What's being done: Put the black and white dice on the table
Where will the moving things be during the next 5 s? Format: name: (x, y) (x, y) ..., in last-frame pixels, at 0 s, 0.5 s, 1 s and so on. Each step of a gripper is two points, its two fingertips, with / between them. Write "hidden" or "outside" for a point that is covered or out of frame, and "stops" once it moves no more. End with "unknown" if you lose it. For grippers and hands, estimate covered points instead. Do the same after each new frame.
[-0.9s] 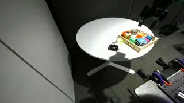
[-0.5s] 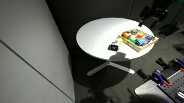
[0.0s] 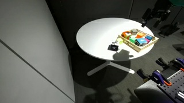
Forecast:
black and white dice with blue face: (141, 43) (141, 43) (141, 43) (141, 43) (141, 43) (141, 43) (141, 43) (141, 43) (140, 43) (138, 42) (136, 38)
robot gripper: (143, 27)/(155, 27) (142, 27)/(154, 26) (142, 30)/(154, 29) (143, 33)/(154, 32) (143, 34)/(154, 33) (142, 38)/(152, 38) (139, 40)/(149, 39) (136, 42)/(147, 40) (136, 42)/(144, 40) (136, 39)/(142, 38) (135, 35)/(140, 34)

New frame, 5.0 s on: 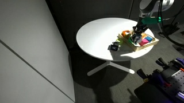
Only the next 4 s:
black and white dice with blue face: (136, 38) (131, 38) (127, 41) (126, 43) (125, 45) stops
robot gripper: (135, 35)/(140, 34) (130, 34)/(135, 34) (126, 37)/(131, 37) (125, 40)/(131, 40) (123, 39)/(132, 39) (125, 36)/(134, 37) (130, 34)/(140, 34) (134, 31)/(144, 31) (136, 29)/(147, 28)

